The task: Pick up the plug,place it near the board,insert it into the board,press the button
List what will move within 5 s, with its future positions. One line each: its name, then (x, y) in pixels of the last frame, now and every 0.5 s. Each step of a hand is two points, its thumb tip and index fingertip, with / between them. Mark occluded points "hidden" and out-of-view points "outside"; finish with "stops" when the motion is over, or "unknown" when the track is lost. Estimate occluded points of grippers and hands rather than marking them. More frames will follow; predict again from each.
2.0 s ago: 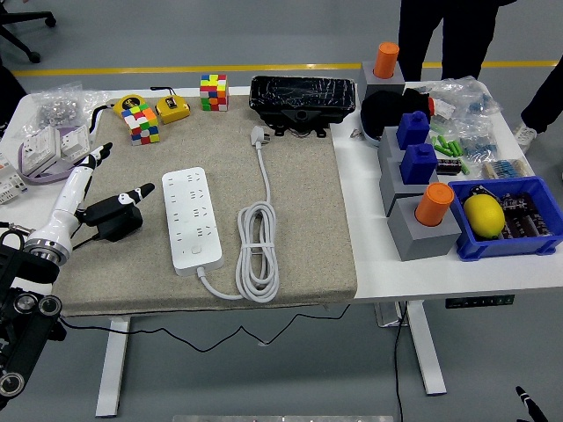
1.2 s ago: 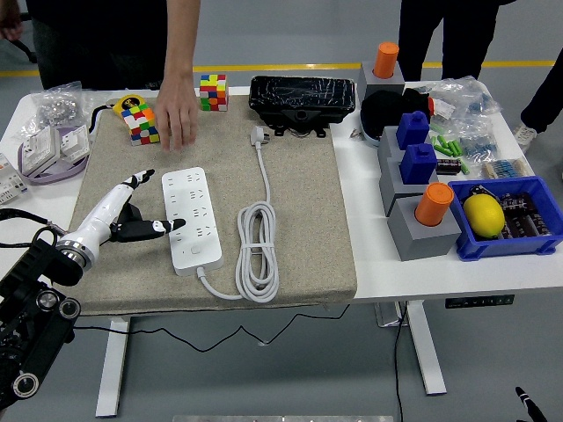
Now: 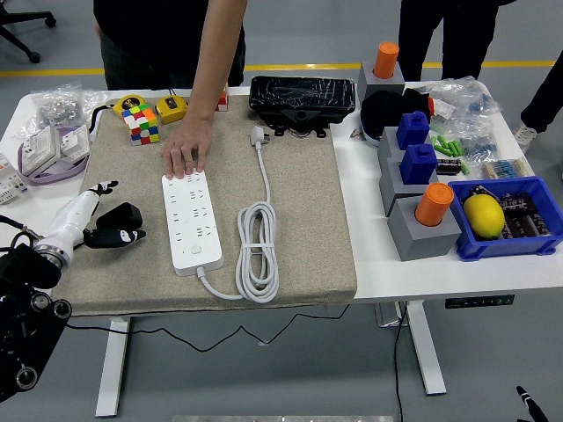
black power adapter plug: (120, 222) (120, 222) (120, 222) (120, 222) (119, 221) (118, 221) (118, 214) (131, 197) (151, 197) (163, 209) (162, 211)
left robot hand: (144, 234)/(117, 183) (135, 232)/(116, 198) (136, 231)/(120, 206) (139, 232)/(121, 208) (137, 231)/(120, 208) (136, 231)/(119, 207) (136, 224)/(118, 200) (150, 209)/(130, 184) (169, 211)/(152, 181) (178, 224)/(167, 191) (176, 226)/(166, 193)

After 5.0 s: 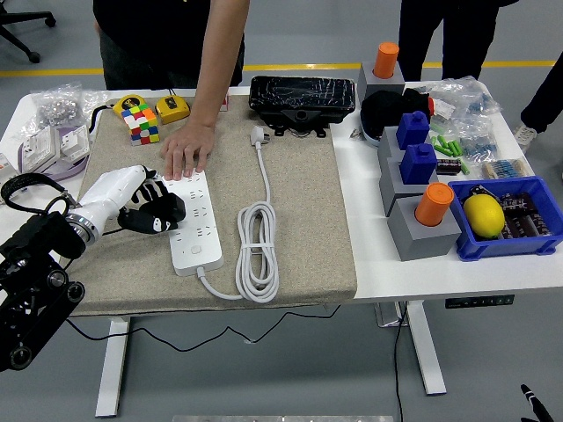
left robot hand: (176, 226)/(166, 193) (171, 226)/(162, 194) (171, 226)/(162, 194) (170, 227)/(162, 196) (168, 229)/(161, 197) (167, 229)/(160, 198) (164, 228)/(164, 193) (166, 224)/(168, 192) (167, 213)/(170, 182) (169, 207)/(171, 172) (165, 192)/(155, 157)

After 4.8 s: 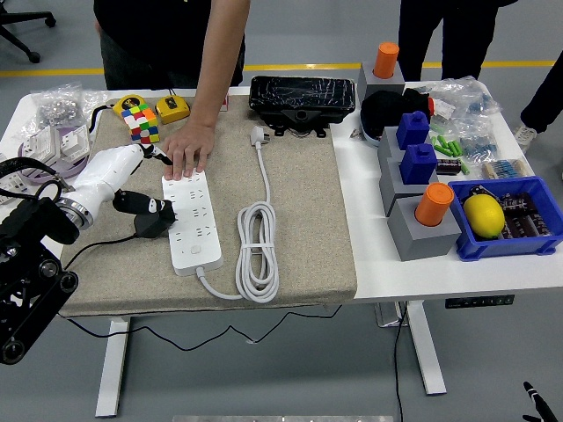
left robot hand: (170, 205)/(171, 164) (158, 173)/(131, 147) (179, 196)/(144, 180) (193, 218)/(159, 207) (187, 221)/(154, 211) (192, 221)/(161, 207) (200, 217)/(168, 201) (207, 213)/(176, 196) (207, 214)/(177, 196) (211, 217)/(182, 199) (215, 218)/(186, 199)

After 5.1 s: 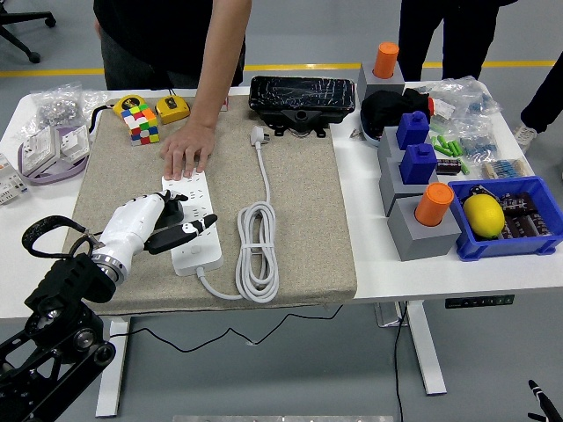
left robot hand: (216, 217)/(186, 198) (220, 200)/(187, 170) (172, 259)/(173, 229) (181, 271)/(189, 236) (188, 282)/(201, 246) (189, 279)/(202, 245) (195, 274)/(208, 241) (197, 269)/(209, 238) (200, 266)/(212, 236) (213, 249)/(224, 216) (202, 258)/(211, 238)

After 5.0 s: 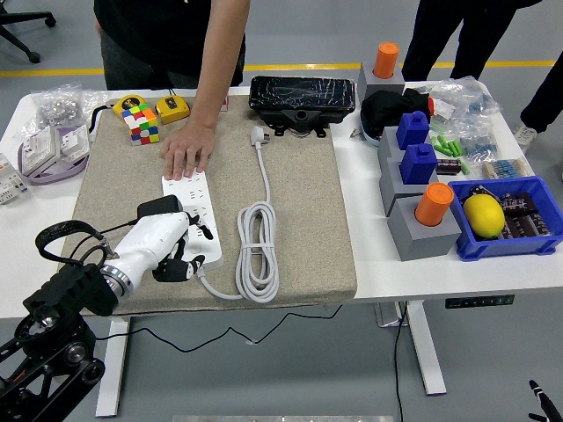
left robot hand: (202, 258)/(211, 238) (193, 268)/(202, 248) (190, 271)/(201, 249) (188, 274)/(201, 250) (188, 278)/(201, 252) (192, 265)/(204, 238) (200, 214)/(209, 184) (211, 219)/(198, 156) (206, 218)/(174, 151) (182, 250)/(168, 188) (175, 275)/(184, 230)

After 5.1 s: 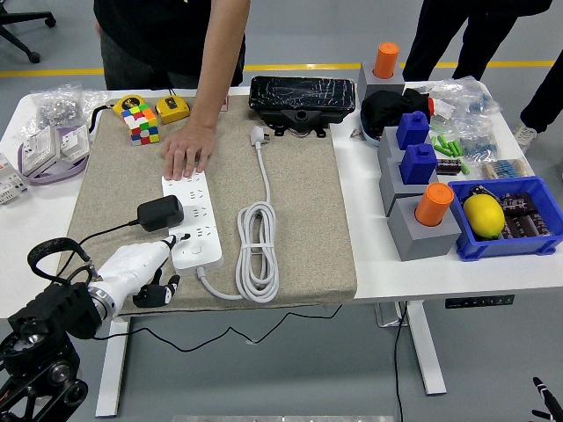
left robot hand: (177, 278)/(189, 236) (181, 286)/(194, 241) (186, 295)/(199, 249) (186, 290)/(200, 245) (185, 290)/(199, 248) (185, 291)/(198, 249) (187, 292)/(200, 250) (186, 261)/(198, 218) (184, 209)/(183, 154) (188, 222)/(166, 150) (179, 237)/(161, 176)

